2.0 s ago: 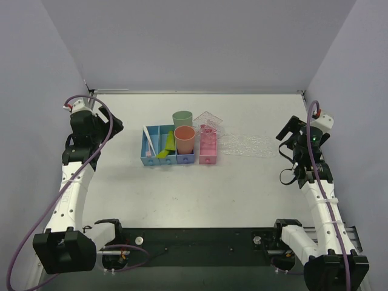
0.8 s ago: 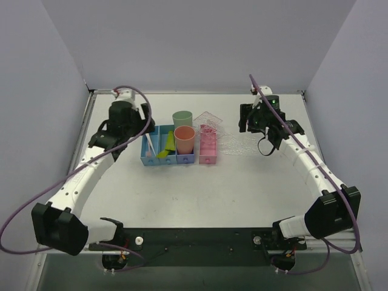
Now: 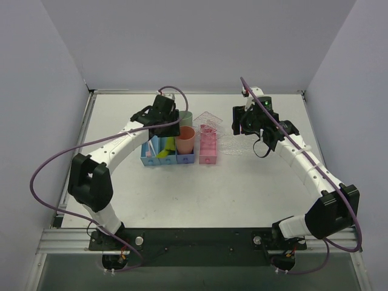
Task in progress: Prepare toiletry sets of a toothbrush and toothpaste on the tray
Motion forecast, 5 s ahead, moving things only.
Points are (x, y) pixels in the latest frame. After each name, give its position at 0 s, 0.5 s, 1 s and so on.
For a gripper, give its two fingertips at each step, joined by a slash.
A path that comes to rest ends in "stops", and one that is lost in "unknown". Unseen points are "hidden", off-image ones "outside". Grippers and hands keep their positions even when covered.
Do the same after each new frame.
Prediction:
orange plastic cup: (185, 140) (184, 140) (184, 140) (183, 139) (194, 126) (207, 135) (212, 135) (214, 136) (221, 133) (238, 127) (241, 127)
robot's left gripper: (170, 134)/(179, 134) (174, 135)/(176, 135) (174, 135)/(174, 135) (173, 134)/(173, 134) (181, 121)/(181, 121) (196, 128)/(196, 128) (202, 127)/(202, 127) (204, 128)/(204, 128) (201, 124)/(212, 127) (185, 117)/(204, 119) (172, 125)/(191, 126)
robot's right gripper: (233, 127)/(247, 124) (233, 126)/(247, 124) (235, 126)/(249, 123) (241, 123)/(257, 120) (236, 108)/(248, 107) (215, 119)/(224, 117) (214, 128)/(222, 126) (220, 127)/(223, 126) (227, 125)/(229, 125) (255, 115)/(257, 115) (251, 122)/(254, 122)

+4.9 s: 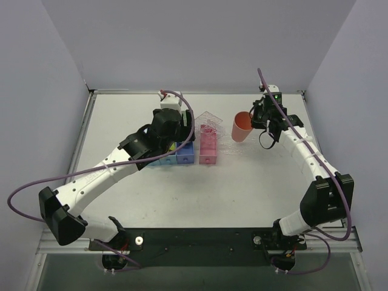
orange plastic cup: (242, 126) (236, 131) (234, 134) stops
robot's left gripper: (174, 125)/(193, 126) (169, 126)/(188, 125) (169, 126)/(188, 126) (169, 126)/(188, 126) (169, 126)/(188, 126) (169, 126)/(188, 126) (168, 126)/(188, 126) (163, 133)/(181, 133) stops
robot's right gripper: (252, 121)/(254, 121) (245, 127)/(247, 127) (242, 129)/(245, 130) (241, 130)/(243, 130) (239, 129)/(243, 129) (236, 127)/(246, 127) (234, 121)/(248, 121) (208, 130)/(218, 123) (208, 135)/(216, 125) (207, 134)/(214, 124) (206, 133)/(213, 123)

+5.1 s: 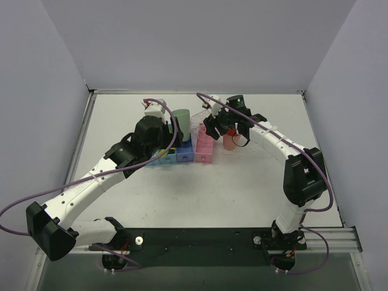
clear textured toothbrush holder: (206, 122) (207, 122) (207, 122) (205, 122) (205, 122) (205, 122) (205, 126) (205, 131) (205, 138) (204, 139) (202, 136)
robot's left gripper: (164, 134)/(182, 134) (165, 135)/(183, 135) (165, 135)/(183, 135) (165, 135)/(183, 135) (165, 135)/(183, 135) (171, 131)/(188, 134) (179, 123)/(193, 131) (191, 121)/(203, 131) (198, 131)/(206, 138) (205, 138)/(205, 138) (204, 133)/(204, 133)
robot's right gripper: (206, 133)/(213, 123) (206, 131)/(214, 121) (205, 130)/(212, 120) (206, 127)/(210, 121) (206, 126)/(210, 121) (205, 124)/(209, 119) (205, 122)/(209, 117) (208, 133)/(212, 127) (207, 138)/(210, 132) (207, 138)/(211, 133) (214, 127)/(222, 121)

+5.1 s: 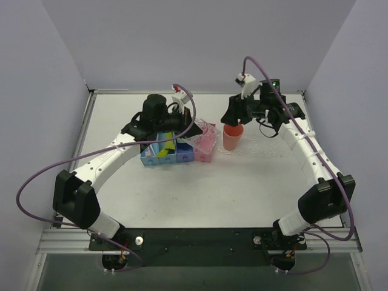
clear textured toothbrush holder: (202, 135) (187, 115) (185, 118) (185, 119) (185, 119) (184, 120) (183, 120) (187, 122) (199, 129) (204, 137) (206, 139)
robot's left gripper: (202, 131)/(202, 131) (185, 110)/(185, 110) (183, 115)/(183, 115) (183, 115)/(183, 115) (183, 115)/(183, 115) (182, 116)/(182, 116) (182, 116)/(182, 116) (184, 113)/(184, 113) (199, 121)/(199, 121) (203, 130)/(203, 130) (204, 131)/(204, 131)
robot's right gripper: (221, 121)/(229, 116) (239, 117)/(247, 117) (241, 128)/(247, 128) (239, 129)/(243, 129) (236, 130)/(239, 130) (234, 131)/(237, 131) (232, 132)/(239, 132) (232, 115)/(243, 115) (211, 114)/(220, 107) (204, 126)/(212, 117) (206, 131)/(212, 120)

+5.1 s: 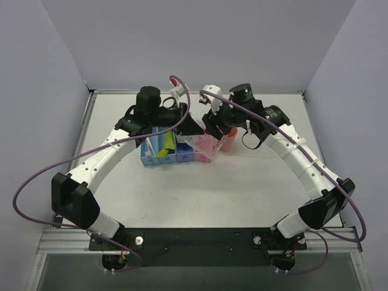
clear textured toothbrush holder: (206, 139) (210, 137) (214, 133) (220, 124) (227, 112) (224, 111) (224, 112) (225, 112) (228, 113) (230, 132) (231, 139)
robot's left gripper: (204, 131)/(204, 131) (205, 131)/(205, 131) (203, 119)/(209, 122) (189, 105)/(199, 108) (205, 108)/(217, 110) (210, 110)/(220, 112) (211, 111)/(216, 113) (215, 109)/(215, 109) (219, 108)/(220, 109) (215, 131)/(216, 132) (221, 128)/(222, 129)
robot's right gripper: (206, 131)/(212, 120) (206, 129)/(209, 124) (213, 127)/(217, 122) (231, 111)/(237, 109) (234, 105)/(240, 105) (232, 105)/(238, 105) (231, 106)/(237, 107) (229, 110)/(240, 110) (230, 122)/(245, 121) (248, 113)/(260, 114) (233, 122)/(239, 123)

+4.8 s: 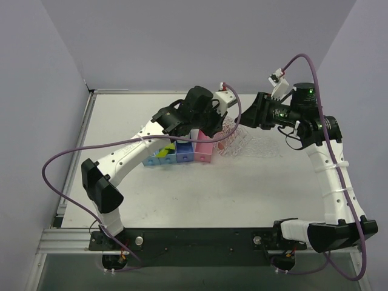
clear textured toothbrush holder: (231, 137) (232, 143) (231, 140) (231, 137) (239, 114) (231, 92) (229, 94) (226, 99) (223, 111) (222, 116) (222, 118)
robot's left gripper: (221, 128)/(221, 129) (222, 131)/(223, 132) (221, 129)/(222, 130) (219, 125)/(223, 130) (201, 102)/(215, 107) (202, 97)/(207, 93) (213, 95)/(215, 92) (220, 94)/(220, 94) (219, 106)/(219, 106) (222, 111)/(222, 111) (223, 111)/(223, 111)
robot's right gripper: (236, 120)/(243, 120) (232, 126)/(236, 126) (231, 131)/(235, 132) (231, 133)/(232, 133) (243, 114)/(244, 114) (240, 91)/(240, 92) (237, 93)/(238, 94) (235, 99)/(235, 99) (235, 110)/(243, 109) (223, 121)/(230, 120) (226, 122)/(233, 121)

